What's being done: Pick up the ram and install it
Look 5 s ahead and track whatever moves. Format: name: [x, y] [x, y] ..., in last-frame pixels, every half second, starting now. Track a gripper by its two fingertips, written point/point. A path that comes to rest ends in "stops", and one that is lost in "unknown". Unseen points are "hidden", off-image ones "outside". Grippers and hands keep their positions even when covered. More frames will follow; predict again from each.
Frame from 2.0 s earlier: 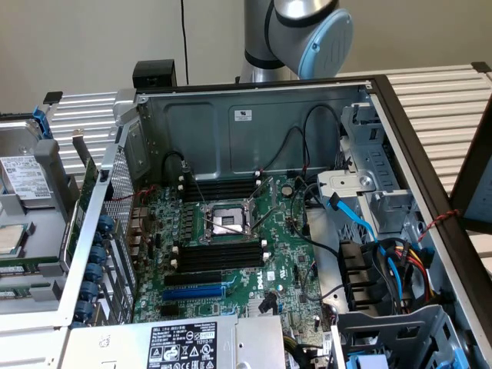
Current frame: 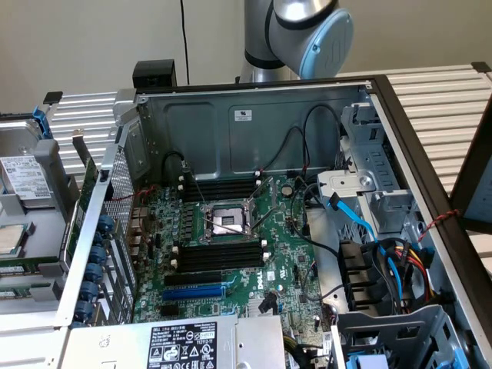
black robot gripper: outside outside outside outside outside [2, 267]/[5, 254] [3, 272]/[7, 259] [5, 278]/[9, 265] [6, 284]/[12, 271] stops

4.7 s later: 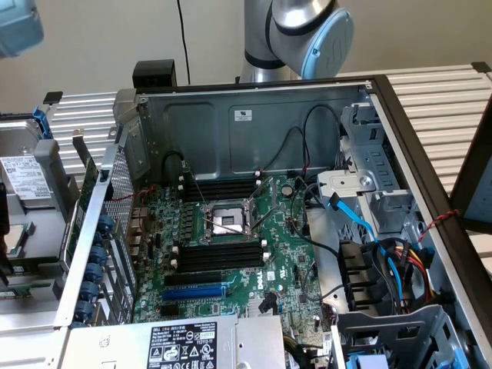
black robot gripper: [7, 286]/[12, 273] [7, 286]/[12, 273] [7, 288]/[12, 275] [7, 289]/[13, 276] [8, 292]/[14, 279] [9, 293]/[14, 280] stops

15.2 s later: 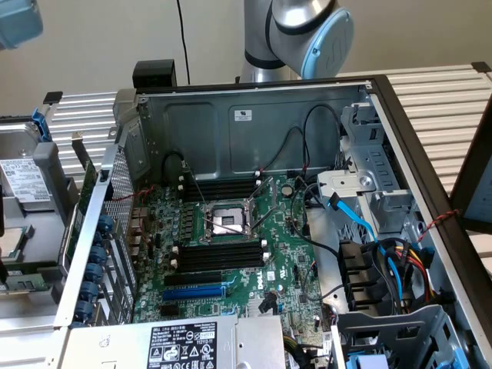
green RAM stick: [11, 283] [11, 282] [10, 282] [10, 282] [10, 281] [9, 280] [9, 279] [8, 276] [7, 272] [6, 268] [5, 265]

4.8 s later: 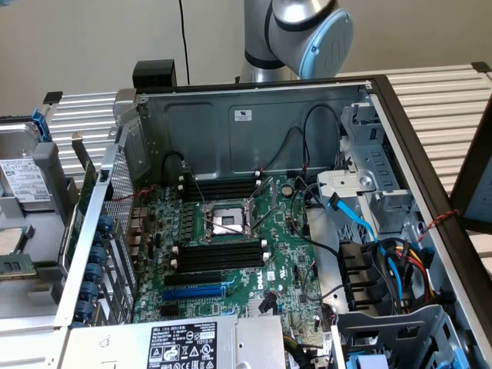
green RAM stick: [5, 266] [5, 263] [4, 261] [3, 259] [2, 257] [2, 254] [2, 253] [2, 253] [2, 253] [2, 251] [3, 247]

